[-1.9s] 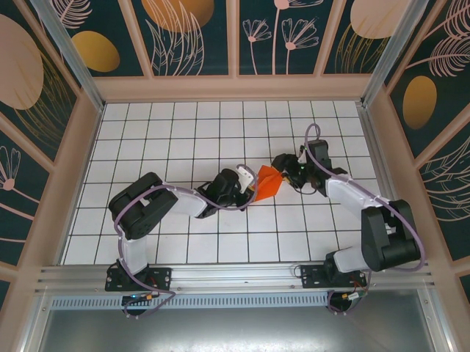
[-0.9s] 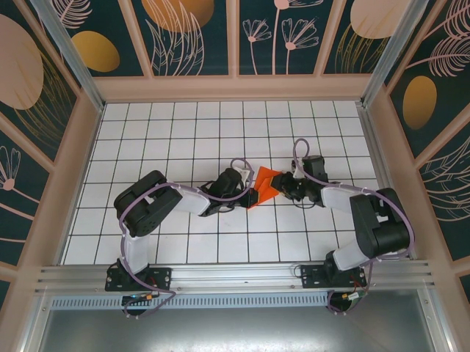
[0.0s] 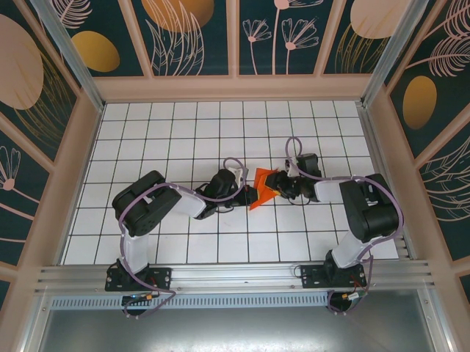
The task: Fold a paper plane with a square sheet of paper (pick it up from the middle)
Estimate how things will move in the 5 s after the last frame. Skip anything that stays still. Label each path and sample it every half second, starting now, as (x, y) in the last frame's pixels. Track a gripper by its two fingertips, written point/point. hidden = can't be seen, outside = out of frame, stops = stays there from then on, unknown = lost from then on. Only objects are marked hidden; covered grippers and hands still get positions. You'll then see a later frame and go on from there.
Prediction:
robot's left gripper: (258, 195)/(259, 195) (255, 195)/(260, 194) (248, 188)/(254, 186) (255, 187)/(258, 186) (255, 191)/(255, 191) stops

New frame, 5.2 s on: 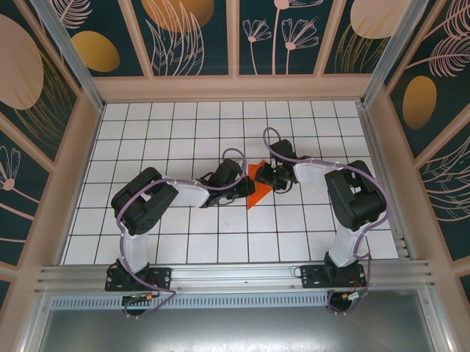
robot's right gripper: (259, 182)/(267, 186) (260, 183)/(267, 186) (260, 183)/(267, 186) (261, 179)/(268, 182) (262, 176)/(262, 176) (258, 184)/(258, 184) (257, 178)/(258, 178) (258, 180)/(258, 180) (268, 164)/(268, 165) (255, 176)/(255, 176) (274, 155)/(274, 155)

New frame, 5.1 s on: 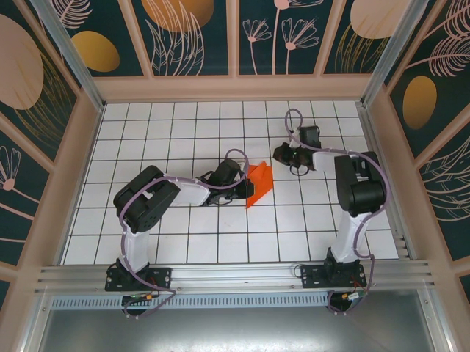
robot's left gripper: (252, 191)/(253, 191) (252, 191)/(253, 191) (252, 191)/(253, 191) (252, 191)/(252, 191) (251, 192)/(252, 192) (252, 188)/(255, 188) (254, 197)/(257, 197) (252, 200)/(254, 200) (251, 201)/(253, 201) (250, 205)/(253, 205) (248, 207)/(251, 207)
robot's right gripper: (273, 155)/(274, 155) (258, 171)/(258, 171) (264, 164)/(264, 164) (263, 163)/(263, 163) (255, 179)/(255, 179) stops

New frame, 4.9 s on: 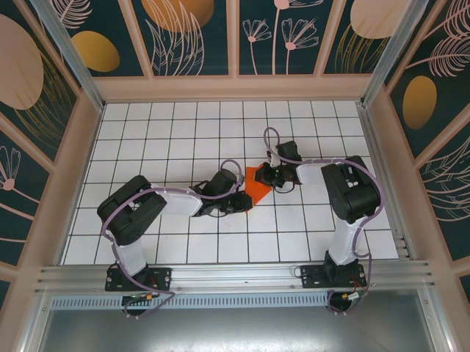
robot's left gripper: (249, 206)/(252, 205) (248, 208)/(251, 208) (258, 188)/(260, 187) (254, 195)/(255, 195) (251, 201)/(251, 201) (248, 211)/(248, 211) (253, 197)/(253, 197) (252, 204)/(253, 204) (249, 209)/(250, 209) (245, 216)/(245, 216) (251, 201)/(251, 201)

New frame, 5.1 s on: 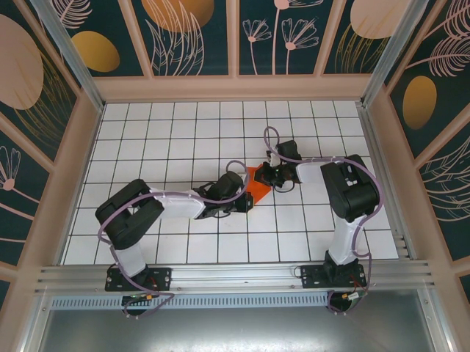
robot's left gripper: (251, 202)/(252, 202) (246, 205)/(247, 205) (246, 205)/(247, 205) (247, 204)/(248, 204) (249, 202)/(250, 202) (248, 204)/(249, 204) (248, 206)/(248, 206) (247, 206)/(248, 206) (239, 188)/(253, 185) (217, 185)/(238, 178) (212, 188)/(232, 179)
robot's right gripper: (255, 180)/(255, 180) (255, 179)/(255, 179) (251, 181)/(252, 181) (251, 192)/(251, 192) (251, 192)/(251, 192) (249, 195)/(250, 195) (252, 193)/(252, 193) (267, 165)/(267, 165) (267, 174)/(274, 179) (256, 183)/(262, 187) (250, 182)/(254, 185)

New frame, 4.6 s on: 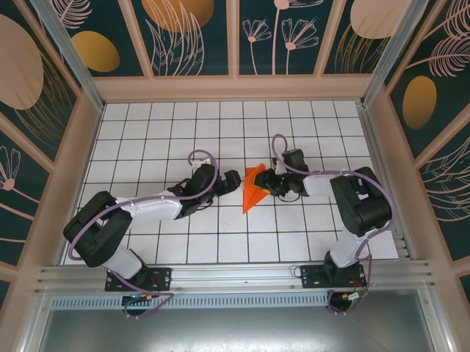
orange folded paper: (255, 186) (253, 185) (252, 178) (246, 167) (241, 165) (236, 160) hidden hidden (222, 175) (220, 176) (226, 182)
robot's left gripper: (215, 185)/(236, 177) (212, 189)/(231, 179) (213, 194)/(229, 182) (230, 188)/(238, 178) (235, 181)/(237, 178) (233, 175)/(233, 175) (204, 165)/(204, 165) (211, 180)/(221, 180) (193, 172)/(215, 166) (174, 182)/(196, 170) (176, 182)/(198, 170)
robot's right gripper: (254, 183)/(260, 187) (249, 182)/(252, 184) (249, 183)/(249, 183) (240, 164)/(240, 164) (237, 164)/(238, 164) (240, 162)/(245, 167) (268, 149)/(280, 156) (276, 153)/(289, 162) (245, 173)/(252, 176) (213, 182)/(218, 183) (223, 193)/(229, 191)

